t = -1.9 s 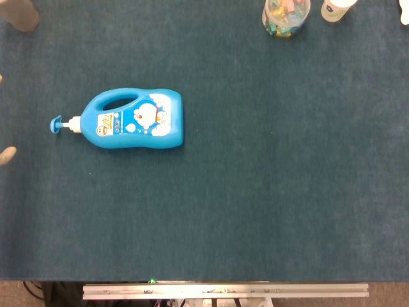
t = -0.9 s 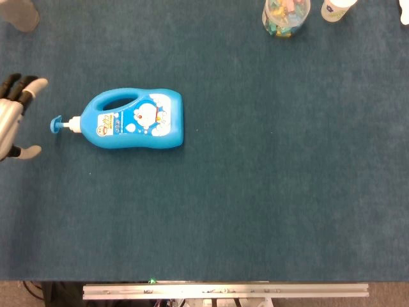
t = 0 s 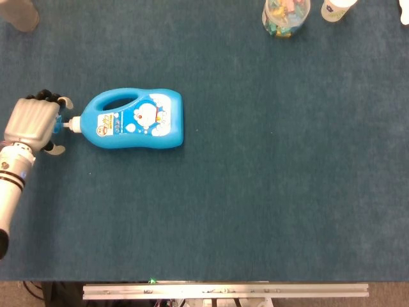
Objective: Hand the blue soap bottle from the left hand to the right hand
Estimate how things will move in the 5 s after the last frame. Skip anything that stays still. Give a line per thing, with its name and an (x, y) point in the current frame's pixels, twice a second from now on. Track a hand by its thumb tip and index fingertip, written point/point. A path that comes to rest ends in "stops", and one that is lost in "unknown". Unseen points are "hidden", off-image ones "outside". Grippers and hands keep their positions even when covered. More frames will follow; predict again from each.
blue soap pump bottle: (130, 121) (130, 121) (135, 118) (139, 117) (142, 127) (141, 138) (146, 134) (159, 137) (176, 140) (186, 143) (190, 141)
left robot hand: (63, 148)/(70, 107) (77, 139)/(80, 111) (84, 132)/(85, 111) (84, 129)/(88, 108) (81, 127)/(88, 109) (79, 122)/(88, 107) (83, 118)/(92, 101) (95, 120)/(106, 104) (109, 122)/(121, 107) (120, 124)/(133, 108) (126, 122)/(138, 107)
right robot hand: outside outside outside outside outside outside (364, 149)/(365, 72) (319, 147)/(307, 72) (268, 141)/(245, 70) (227, 143)/(199, 76) (207, 141)/(185, 92)

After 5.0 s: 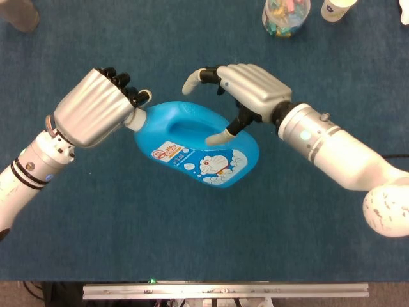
blue soap pump bottle: (190, 141) (190, 138) (191, 136) (192, 137) (193, 132) (194, 126) (194, 123) (193, 122) (193, 121) (196, 118) (201, 117)
left robot hand: (126, 122)/(138, 107) (125, 120)/(138, 105) (127, 119)/(139, 104) (128, 118)/(141, 103) (129, 117)/(141, 102) (130, 115)/(144, 99) (131, 114)/(155, 87) (132, 114)/(168, 68) (130, 111)/(165, 61) (125, 107)/(157, 55) (115, 100)/(145, 46)
right robot hand: (207, 141)/(185, 92) (202, 144)/(180, 96) (194, 135)/(177, 99) (189, 126)/(176, 101) (189, 116)/(179, 97) (191, 109)/(182, 93) (193, 107)/(184, 92) (192, 108)/(185, 91) (193, 107)/(185, 90) (197, 104)/(189, 88) (202, 102)/(194, 86)

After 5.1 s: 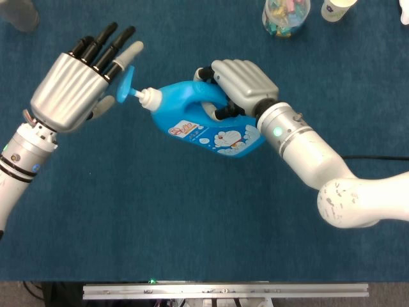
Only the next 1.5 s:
blue soap pump bottle: (203, 116) (215, 113) (226, 108) (244, 104)
left robot hand: (112, 98)/(141, 44) (86, 86)/(105, 22) (45, 82)/(51, 12) (28, 94)/(26, 22)
right robot hand: (203, 102)/(196, 86) (218, 102)/(212, 83) (233, 94)/(227, 75) (260, 94)/(254, 71)

